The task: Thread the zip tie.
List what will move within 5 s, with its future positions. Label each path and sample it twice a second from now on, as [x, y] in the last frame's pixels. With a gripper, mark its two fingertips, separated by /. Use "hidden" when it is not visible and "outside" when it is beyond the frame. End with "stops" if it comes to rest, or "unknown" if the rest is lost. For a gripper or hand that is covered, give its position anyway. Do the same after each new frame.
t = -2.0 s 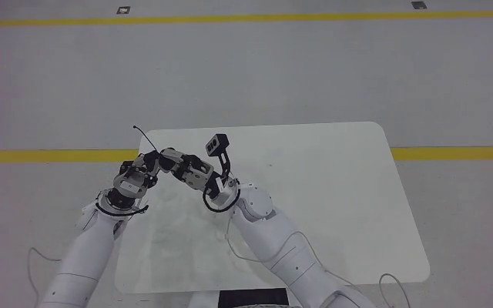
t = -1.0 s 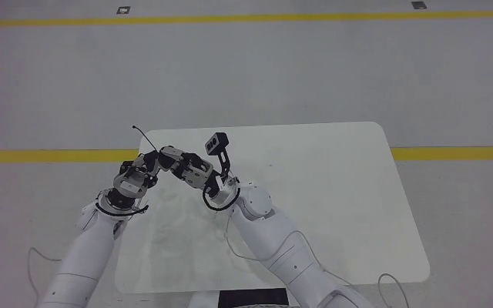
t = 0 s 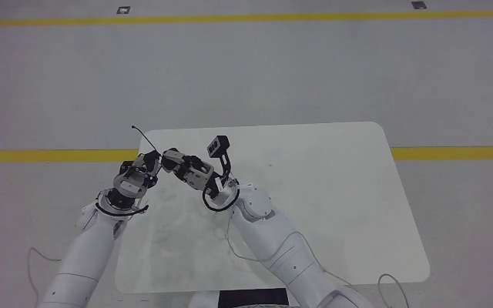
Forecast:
robot's left gripper: [156, 154]/[156, 154] [156, 154]/[156, 154] [156, 154]/[156, 154] [156, 154]/[156, 154] [156, 154]/[156, 154] [156, 154]/[156, 154] [156, 154]/[156, 154] [156, 154]/[156, 154] [151, 151]/[151, 150] [160, 156]/[159, 155] [166, 159]/[166, 159]
robot's right gripper: [164, 152]/[164, 152] [164, 149]/[162, 152] [163, 149]/[161, 151] [161, 150]/[161, 150] [163, 150]/[162, 151] [163, 151]/[163, 152] [168, 146]/[159, 159] [176, 143]/[159, 167] [194, 140]/[170, 166] [191, 142]/[167, 169] [196, 136]/[171, 161]

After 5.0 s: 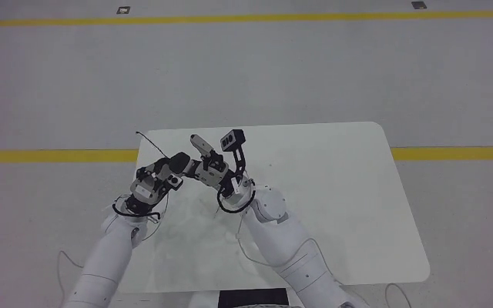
black zip tie: [153, 144] [155, 140] [152, 144] [153, 143] [154, 140] [153, 143] [153, 143] [156, 141] [159, 141] [166, 149] [172, 156]
robot's right gripper: [196, 136]/[171, 161] [194, 137]/[171, 162] [175, 144]/[162, 161] [168, 151]/[163, 158] [167, 154]/[165, 156] [167, 154]/[165, 156] [166, 155]/[166, 155] [166, 156]/[165, 156] [167, 157]/[166, 157] [168, 158]/[168, 159] [170, 160]/[170, 160]

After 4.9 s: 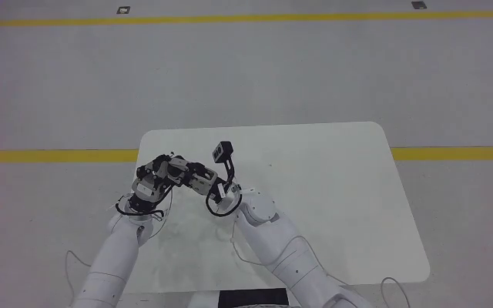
black zip tie: [171, 156] [176, 159] [183, 158] [196, 169] [210, 180] [223, 191] stops
robot's left gripper: [165, 156]/[164, 156] [165, 156]/[164, 156] [165, 156]/[164, 156] [165, 156]/[164, 156] [165, 156]/[164, 156] [165, 156]/[164, 156] [165, 156]/[164, 156] [165, 156]/[164, 156] [173, 164]/[173, 164] [164, 175]/[163, 174] [156, 171]/[155, 171]
robot's right gripper: [170, 159]/[169, 160] [174, 159]/[174, 159] [184, 158]/[184, 158] [188, 158]/[188, 158] [215, 136]/[201, 150] [231, 132]/[200, 157] [270, 121]/[222, 149] [282, 120]/[229, 147] stops

